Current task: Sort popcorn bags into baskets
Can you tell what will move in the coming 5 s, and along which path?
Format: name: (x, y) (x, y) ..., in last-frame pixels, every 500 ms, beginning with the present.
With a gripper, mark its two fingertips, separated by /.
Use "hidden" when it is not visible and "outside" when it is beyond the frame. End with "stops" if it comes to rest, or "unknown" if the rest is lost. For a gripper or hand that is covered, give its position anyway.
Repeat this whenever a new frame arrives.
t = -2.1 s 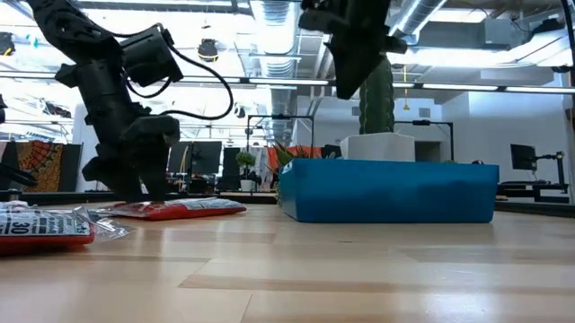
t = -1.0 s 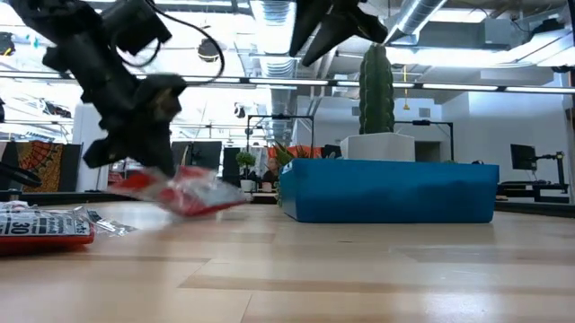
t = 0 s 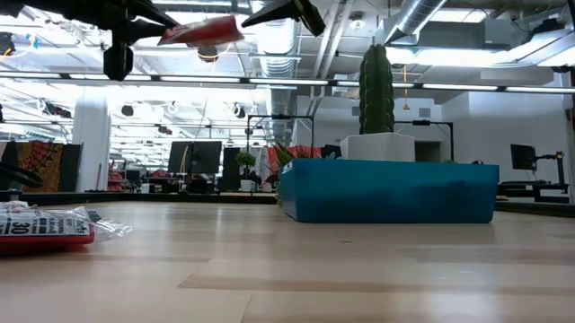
red popcorn bag: (203, 32) (201, 19) (204, 11) (218, 17) (264, 28) (327, 51) (338, 128) hidden hidden hidden hidden
robot's left gripper: (184, 28)/(184, 27) (182, 17)/(182, 17) (183, 4)/(183, 4) (189, 15)/(189, 15) (190, 26)/(191, 6) (188, 36)/(191, 8) (186, 47)/(190, 20) (185, 51)/(189, 25) (163, 91)/(169, 67) (84, 133)/(92, 112) outside
robot's right gripper: outside/(244, 23) outside/(258, 19) outside/(242, 22) (228, 4)/(228, 6) (271, 11)/(271, 11) (329, 43)/(329, 44) (343, 111)/(343, 112) (332, 141)/(335, 145) (355, 128)/(366, 144) (375, 127)/(382, 140) (380, 119)/(387, 132)

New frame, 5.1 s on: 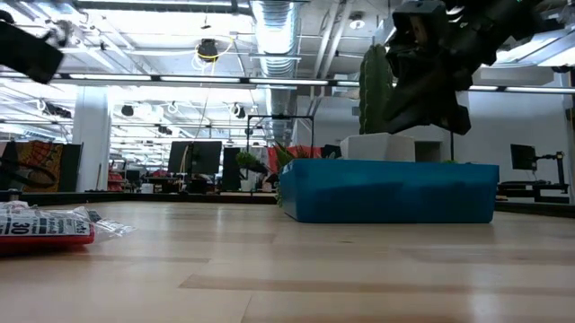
red popcorn bag: (40, 231) (40, 231) (85, 264) (184, 267) (197, 270) (210, 273) (315, 269) (418, 262) (420, 262) (424, 262) (427, 259)
robot's left gripper: outside outside (15, 242)/(15, 242) (193, 125)/(193, 125) (22, 129)/(22, 129) outside (231, 298)/(231, 298) (247, 114)/(247, 114) (265, 169)/(265, 169) (267, 212)/(267, 212) (273, 253)/(273, 253)
robot's right gripper: (381, 117)/(388, 130) (385, 108)/(391, 122) (401, 96)/(405, 113) (409, 62)/(415, 85) (371, 45)/(376, 64) (335, 24)/(338, 33) (450, 105)/(455, 113) (453, 126)/(497, 168) (430, 182)/(486, 222) (399, 206)/(454, 244) (389, 230)/(433, 259)

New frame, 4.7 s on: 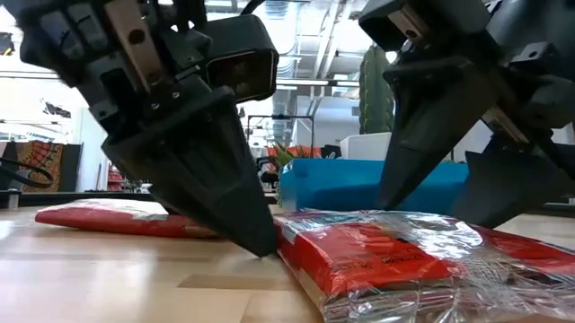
red popcorn bag: (426, 262) (428, 257) (428, 196) (386, 125) (348, 129) hidden hidden hidden hidden hidden hidden
red popcorn bag: (146, 219) (146, 219) (148, 220) (148, 220) (148, 220) (148, 220) (148, 220) (176, 228) (222, 243) (267, 257) (286, 263)
robot's left gripper: (272, 246)/(272, 246) (273, 253)/(273, 253) (253, 161)/(253, 161) outside (216, 29)/(216, 29) (208, 43)/(208, 43) (125, 127)/(125, 126) (102, 209)/(102, 208) (133, 272)/(133, 272) (196, 91)/(196, 91) (192, 203)/(192, 203)
robot's right gripper: (385, 220)/(443, 261) (399, 242)/(415, 253) (407, 186)/(408, 187) (388, 69)/(388, 69) (338, 112)/(339, 113) (341, 134)/(350, 139) (340, 68)/(358, 93) (342, 56)/(364, 95) (304, 61)/(332, 116) (448, 84)/(476, 134) (531, 43)/outside

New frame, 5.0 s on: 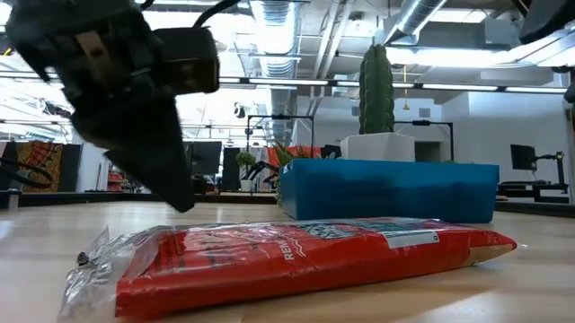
red popcorn bag: (286, 263) (328, 269) (395, 276) (395, 276) (400, 268) (404, 260) (431, 128) (437, 92) (429, 119) (420, 147) hidden
robot's left gripper: (192, 203)/(192, 203) (175, 253)/(175, 253) (312, 84)/(312, 84) (280, 180)/(280, 180) (281, 296)/(281, 296) (283, 298)/(283, 298) (203, 165)/(203, 165) outside (218, 19)/(218, 19) (225, 32)/(225, 32) (233, 30)/(233, 30)
robot's right gripper: (531, 43)/outside (512, 78)/(553, 122) outside (522, 202)/outside (435, 237)/(514, 297) (439, 263)/(462, 279) (444, 147)/(445, 148) (426, 60)/(426, 60) (405, 105)/(405, 105) (410, 147)/(412, 148) (412, 142)/(418, 149)

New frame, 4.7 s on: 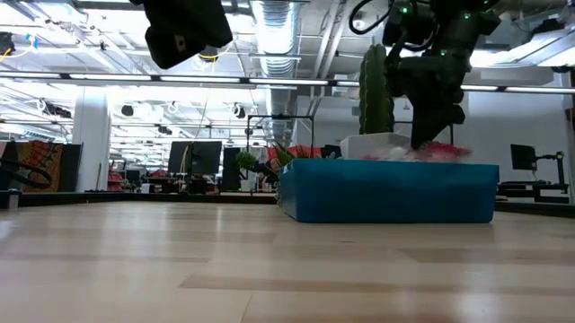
robot's left gripper: (231, 38)/(231, 38) outside outside outside (132, 43)/(132, 43) (140, 69)/(140, 69) (142, 81)/(142, 81) (134, 85)/(134, 85) (137, 78)/(137, 78) stops
robot's right gripper: (410, 146)/(413, 149) (412, 122)/(420, 131) (420, 14)/(418, 36) outside/(419, 20) (449, 28)/(442, 51) (454, 69)/(446, 87) (451, 80)/(445, 96) stops

